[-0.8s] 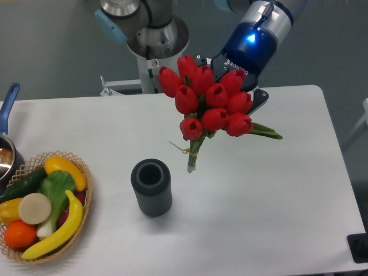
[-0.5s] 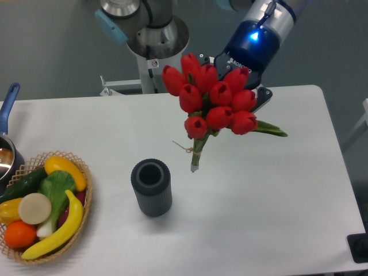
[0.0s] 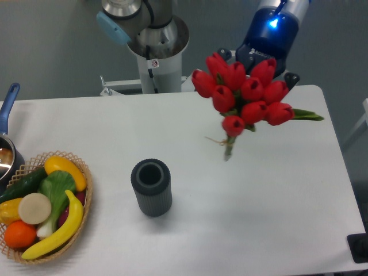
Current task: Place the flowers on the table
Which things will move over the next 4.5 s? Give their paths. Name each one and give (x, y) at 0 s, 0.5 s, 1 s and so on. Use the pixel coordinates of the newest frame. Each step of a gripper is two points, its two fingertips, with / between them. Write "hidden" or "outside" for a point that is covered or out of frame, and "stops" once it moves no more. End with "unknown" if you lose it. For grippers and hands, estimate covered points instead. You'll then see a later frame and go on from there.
red tulip bouquet: (246, 101) (262, 116) (273, 131) (270, 144) (269, 155) (267, 161) (266, 168) (263, 170) stops
gripper: (249, 122)/(222, 111) (285, 124)/(261, 121) (279, 132)/(258, 129) (280, 137)/(262, 134) (281, 146)/(265, 142) (279, 159)/(263, 154) (276, 166)/(261, 161) (285, 169)/(255, 159) (312, 149)/(280, 141) (347, 126)/(314, 115)

